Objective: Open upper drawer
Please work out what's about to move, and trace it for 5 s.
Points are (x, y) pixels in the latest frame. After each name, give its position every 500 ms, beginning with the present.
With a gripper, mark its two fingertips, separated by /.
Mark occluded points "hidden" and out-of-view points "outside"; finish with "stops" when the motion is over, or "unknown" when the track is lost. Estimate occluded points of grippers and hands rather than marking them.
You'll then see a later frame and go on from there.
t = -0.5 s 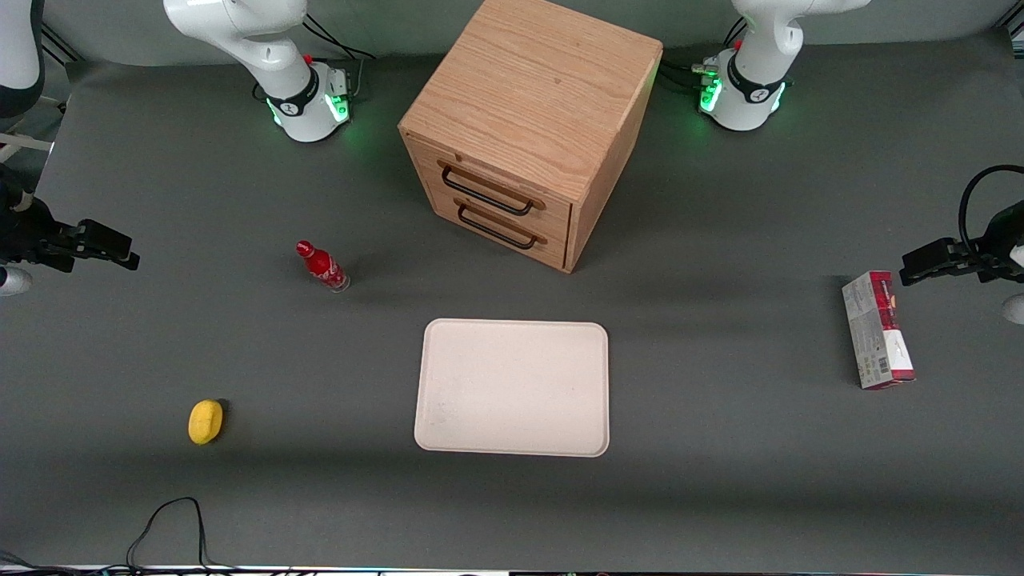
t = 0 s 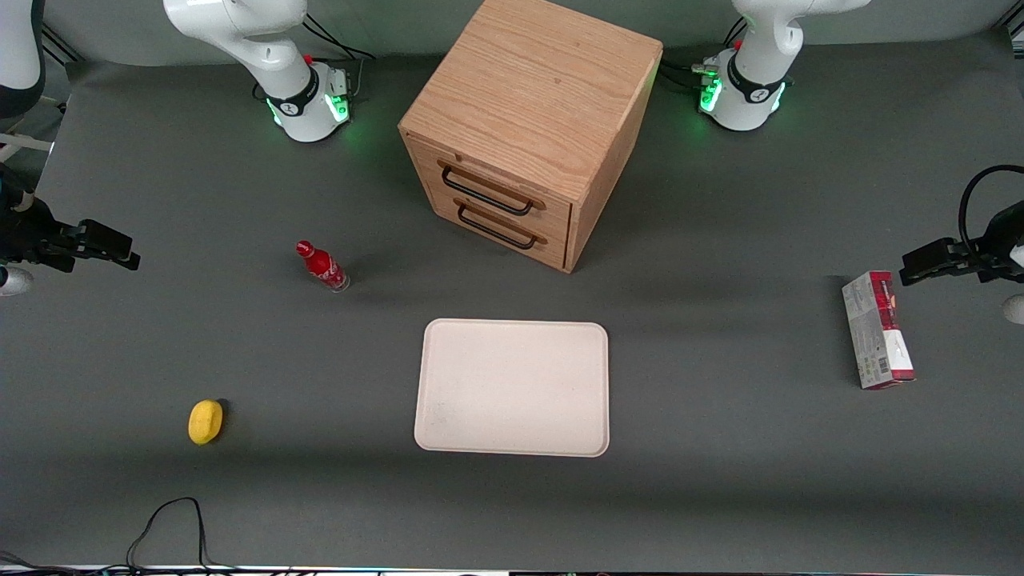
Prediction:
gripper: (77, 268)/(137, 265) (137, 274)/(198, 264) (278, 257)/(335, 230) (387, 224)/(433, 189) (428, 206)/(467, 167) (436, 206)/(467, 159) (442, 211)/(472, 165) (452, 222)/(480, 179) (455, 230)/(482, 188) (454, 237)/(482, 197) (456, 239)/(483, 198)

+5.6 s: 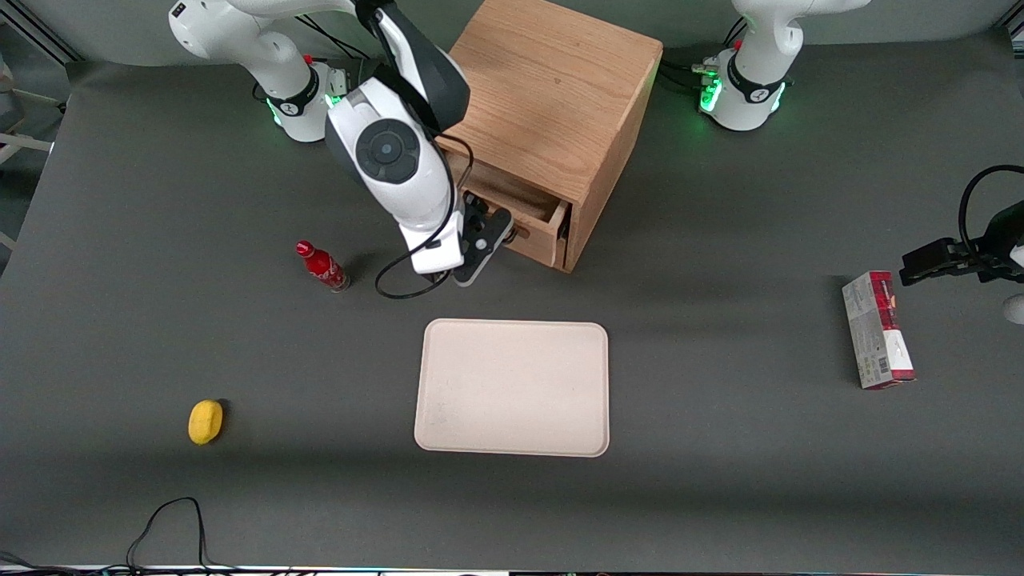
upper wooden drawer with black handle: (506, 157) (493, 180) (480, 203) (469, 222) (464, 231) (460, 238) (455, 245) stops
gripper: (448, 272)/(477, 231) (428, 297)/(459, 256) (411, 323)/(444, 282) (395, 341)/(429, 301) (382, 358)/(418, 318) (377, 366)/(414, 327) (367, 364)/(406, 322) (291, 325)/(345, 286) (163, 299)/(228, 273) (91, 270)/(151, 258) (89, 269)/(148, 262)

